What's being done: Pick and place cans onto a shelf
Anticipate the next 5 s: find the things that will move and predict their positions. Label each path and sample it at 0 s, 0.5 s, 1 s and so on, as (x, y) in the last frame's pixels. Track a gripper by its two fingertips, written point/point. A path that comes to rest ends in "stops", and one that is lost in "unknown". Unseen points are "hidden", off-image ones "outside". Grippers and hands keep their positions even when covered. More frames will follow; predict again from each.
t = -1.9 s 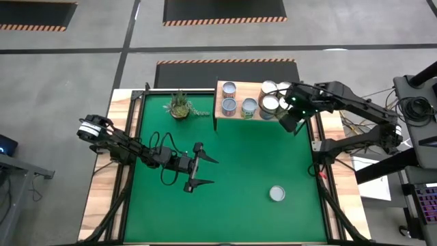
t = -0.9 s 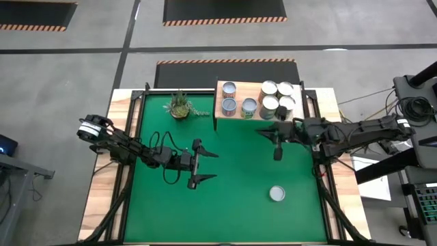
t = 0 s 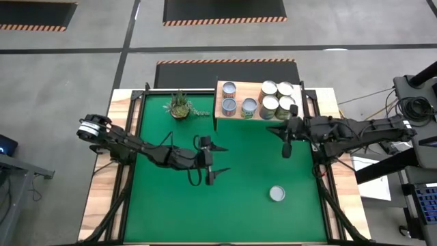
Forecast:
robot's left gripper: (228, 151)/(229, 167) (225, 157)/(224, 175) (211, 157)/(211, 175) (211, 157)/(211, 176) (211, 157)/(211, 176) (211, 157)/(211, 176) (205, 156)/(204, 174) (199, 153)/(199, 171) stops
robot's right gripper: (266, 127)/(266, 127) (277, 134)/(277, 134) (300, 127)/(300, 127) (304, 122)/(304, 122) (304, 118)/(304, 118) (304, 117)/(304, 117) (288, 129)/(288, 129) (257, 156)/(257, 156) (266, 179)/(266, 179) (287, 195)/(287, 195) (282, 204)/(285, 194)

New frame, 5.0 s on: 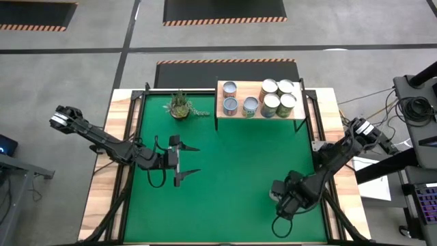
short silver can: (277, 193) (275, 193) (270, 188) (277, 146) hidden hidden hidden hidden hidden hidden hidden
robot's right gripper: (282, 204)/(285, 194) (277, 207)/(280, 191) (270, 200)/(273, 189) (273, 159)/(279, 149) (292, 127)/(302, 119) (290, 128)/(297, 116) (290, 130)/(295, 118) (298, 121)/(309, 115) (295, 115)/(308, 108) (295, 113)/(309, 105) (300, 124)/(307, 120)

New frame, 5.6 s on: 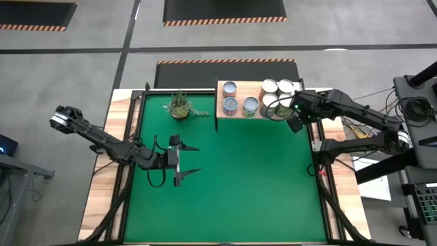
robot's right gripper: (302, 116)/(302, 116) (303, 116)/(303, 116) (304, 107)/(304, 107) (304, 105)/(304, 105) (302, 99)/(302, 99) (298, 101)/(298, 101) (296, 103)/(296, 103) (301, 103)/(301, 103) (297, 104)/(297, 104) stops

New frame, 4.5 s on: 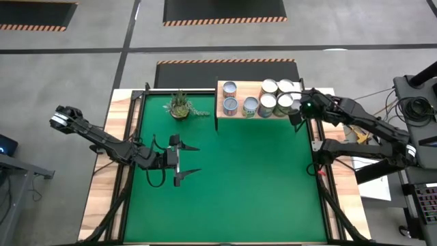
robot's left gripper: (200, 150)/(201, 168) (200, 150)/(201, 168) (200, 150)/(201, 168) (188, 141)/(193, 158) (178, 146)/(179, 156) (170, 141)/(170, 142) (169, 144)/(169, 144) (167, 142)/(167, 142) (166, 136)/(166, 136) stops
robot's right gripper: (300, 106)/(300, 106) (298, 104)/(298, 104) (297, 109)/(297, 109) (300, 107)/(300, 107) (287, 126)/(287, 126) (284, 138)/(284, 138) (277, 141)/(277, 141) (277, 141)/(277, 141) (276, 141)/(276, 141) (276, 141)/(276, 141) (273, 143)/(273, 143)

